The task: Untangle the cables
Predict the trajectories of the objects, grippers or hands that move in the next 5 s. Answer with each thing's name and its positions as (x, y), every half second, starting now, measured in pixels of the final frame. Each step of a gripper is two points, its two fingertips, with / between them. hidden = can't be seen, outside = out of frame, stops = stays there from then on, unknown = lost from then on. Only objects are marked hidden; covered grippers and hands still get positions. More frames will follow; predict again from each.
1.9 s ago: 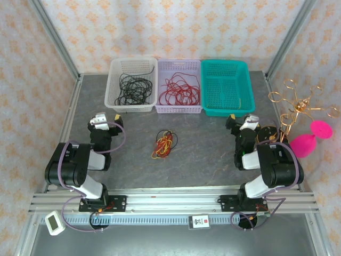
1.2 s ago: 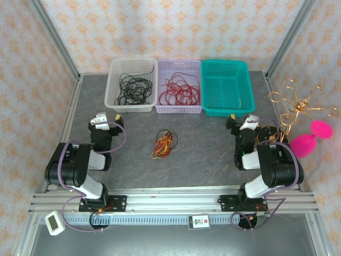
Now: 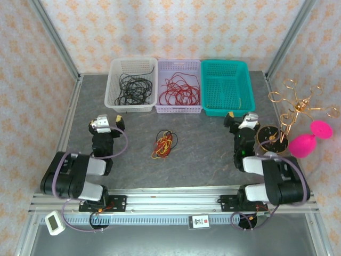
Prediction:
red cable: (165, 143) (165, 143) (165, 143) (165, 143) (166, 142) (171, 137) (175, 133) (172, 131) (168, 130) (167, 124) (168, 124)
yellow cable: (164, 145) (164, 145) (164, 145) (164, 145) (165, 144) (168, 143) (170, 142) (169, 141) (167, 140) (167, 135) (169, 138)
yellow cable: (162, 147) (162, 147) (162, 147) (162, 147) (164, 146) (169, 145) (174, 143) (173, 143) (170, 144) (172, 139) (173, 141)
red cable: (163, 147) (163, 147) (163, 147) (163, 147) (165, 146) (169, 143) (173, 141) (173, 140) (170, 141) (170, 136) (172, 139)
robot's left gripper: (98, 119)/(117, 116) (104, 111)/(120, 108) (127, 123)/(137, 122) (135, 127)/(143, 127) (138, 127)/(146, 127) (157, 124)/(165, 129) (173, 117)/(179, 127) (177, 112)/(177, 112) (176, 112)/(176, 112) (175, 106)/(175, 106) (180, 107)/(180, 107)
robot's right gripper: (233, 113)/(251, 119) (218, 112)/(230, 116) (175, 132)/(184, 129) (160, 137)/(166, 133) (164, 136)/(164, 136) (169, 117)/(169, 117) (169, 103)/(169, 103) (170, 102)/(179, 99) (174, 121)/(179, 116) (175, 129)/(178, 124) (169, 127)/(172, 124)

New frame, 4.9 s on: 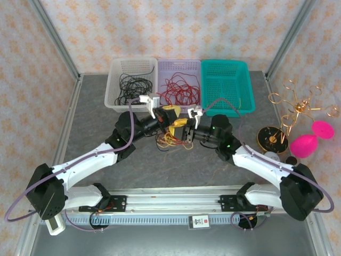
red cable: (168, 125) (168, 121) (167, 122) (167, 123) (172, 124) (172, 127) (175, 124) (178, 115) (172, 95) (150, 79) (153, 89)
yellow cable: (169, 139) (167, 134) (166, 137) (167, 141) (173, 143) (171, 144) (179, 147) (183, 150) (185, 151) (186, 151) (187, 148)
yellow cable: (174, 141) (170, 139) (168, 143) (168, 146) (176, 148) (172, 150) (180, 152) (184, 154) stops
red cable: (173, 140) (171, 136) (170, 141) (172, 145) (179, 146) (176, 149) (181, 149) (183, 150) (185, 151) (187, 151) (190, 151)
black cable: (166, 141) (164, 131) (164, 134) (167, 137) (174, 142) (175, 146) (178, 145) (179, 147) (182, 148) (184, 149) (186, 149)
robot's left gripper: (179, 107)/(180, 107) (182, 103)/(182, 103) (176, 92)/(176, 92) (178, 100)/(178, 100) (182, 105)/(183, 105) (186, 108)/(186, 108) (183, 100)/(184, 100) (183, 82)/(183, 82) (169, 49)/(169, 49) (143, 13)/(143, 13) (157, 34)/(158, 34)
robot's right gripper: (170, 128)/(173, 124) (169, 132)/(171, 131) (176, 143)/(178, 143) (185, 136)/(193, 132) (172, 128)/(179, 121) (167, 128)/(169, 127) (167, 130)/(171, 128) (171, 137)/(177, 135) (174, 139)/(182, 137) (176, 140)/(185, 138) (175, 134)/(188, 131)

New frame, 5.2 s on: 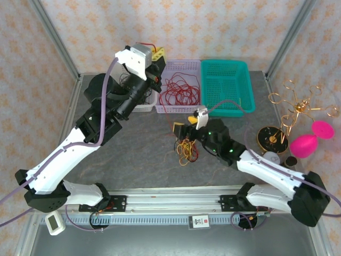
red cable: (162, 99) (160, 106) (165, 105) (174, 96) (178, 76) (182, 62) (185, 69) (181, 76) (176, 81) (177, 83) (177, 84)
robot's left gripper: (162, 48)/(162, 49) (167, 63)/(167, 63) (163, 65)/(163, 66) (141, 76)/(161, 84) (134, 108)/(151, 113) (137, 117)/(152, 122) (138, 119)/(153, 124) (140, 119)/(155, 124) (141, 119)/(157, 124) (142, 119)/(158, 124) (150, 124)/(164, 129)
robot's right gripper: (175, 124)/(188, 119) (160, 113)/(168, 102) (158, 105)/(158, 105) (171, 68)/(171, 68) (178, 39)/(178, 39) (189, 59)/(189, 59) (194, 71)/(194, 71) (192, 79)/(193, 79) (184, 80)/(193, 80) (186, 63)/(197, 64) (201, 98)/(212, 99)

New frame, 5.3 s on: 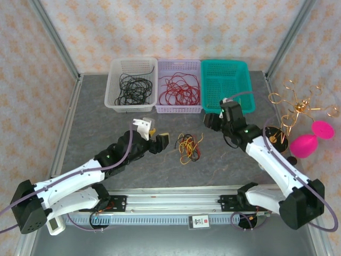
yellow cable: (191, 145) (191, 145) (191, 145) (193, 131) (193, 127) (190, 127) (190, 121) (192, 113) (193, 105) (188, 112) (184, 118)
yellow cable: (186, 150) (186, 150) (186, 150) (193, 138) (193, 135) (190, 135) (188, 132) (183, 133) (177, 135) (175, 141) (172, 143)
red cable: (192, 150) (192, 150) (192, 150) (197, 135) (197, 130) (193, 131) (189, 129) (181, 129) (174, 129) (172, 133) (170, 137)
black cable: (187, 147) (187, 147) (187, 147) (192, 133) (193, 129) (191, 130) (188, 129) (182, 129) (175, 129) (174, 135) (172, 137)
robot's left gripper: (155, 129)/(168, 134) (141, 121)/(154, 123) (140, 118)/(152, 120) (160, 124)/(169, 130) (184, 115)/(190, 125) (187, 122)/(192, 133) (183, 129)/(184, 130) (174, 136)/(174, 136) (172, 135)/(172, 135) (168, 139)/(171, 140) (168, 133)/(176, 140)
robot's right gripper: (208, 118)/(218, 120) (201, 132)/(207, 135) (201, 135)/(203, 135) (203, 128)/(203, 128) (196, 117)/(196, 117) (193, 117)/(193, 117) (195, 107)/(195, 107) (212, 81)/(212, 81) (221, 69)/(221, 69) (205, 81)/(205, 81) (195, 91)/(195, 91)

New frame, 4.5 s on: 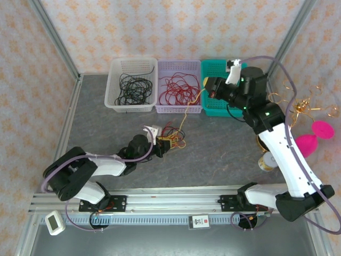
yellow cable: (188, 112) (184, 118) (181, 122) (181, 119) (175, 105) (174, 96) (174, 91) (171, 87) (164, 74) (174, 85) (185, 74)
yellow cable: (175, 141) (172, 143) (171, 144) (171, 142) (178, 140) (186, 141) (185, 144) (186, 143) stops
red cable: (172, 133) (170, 137) (170, 140) (170, 138) (173, 141) (174, 149) stops
black cable: (174, 135) (172, 137) (172, 139) (178, 139) (178, 139) (179, 147) (180, 153) stops
robot's left gripper: (168, 139)/(171, 140) (168, 133)/(176, 140) (180, 111)/(191, 122) (185, 111)/(185, 112) (177, 94)/(177, 94) (177, 87)/(177, 88) (177, 83)/(177, 83) (171, 76)/(171, 76) (163, 59)/(163, 60) (174, 70)/(174, 70) (168, 73)/(183, 80)
robot's right gripper: (206, 80)/(206, 80) (195, 91)/(195, 91) (191, 93)/(191, 93) (190, 94)/(194, 93) (198, 110)/(204, 108) (176, 132)/(182, 124) (171, 136)/(174, 132) (175, 135)/(176, 134) (178, 138)/(187, 132) (175, 107)/(184, 99) (182, 93)/(182, 93)

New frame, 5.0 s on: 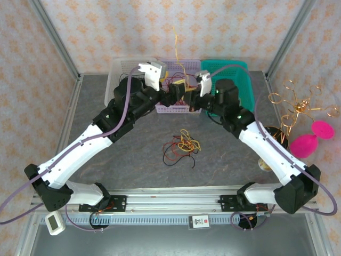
yellow cable: (185, 74) (201, 80) (217, 86) (221, 85) (221, 82) (218, 84) (216, 85) stops
robot's left gripper: (168, 73)/(183, 80) (161, 92)/(176, 98) (158, 104)/(172, 109) (159, 105)/(173, 110) (160, 106)/(174, 111) (161, 106)/(174, 111) (161, 106)/(175, 110) (160, 119)/(170, 122) (155, 136)/(164, 138) (159, 139)/(167, 141) (162, 139)/(170, 141)
robot's right gripper: (182, 92)/(182, 92) (220, 67)/(220, 67) (217, 78)/(217, 78) (220, 97)/(220, 97) (217, 102)/(217, 102) (213, 98)/(216, 99) (216, 89)/(223, 91) (214, 95)/(220, 96) (192, 135)/(199, 135) (184, 135)/(191, 133) (186, 128)/(186, 128)

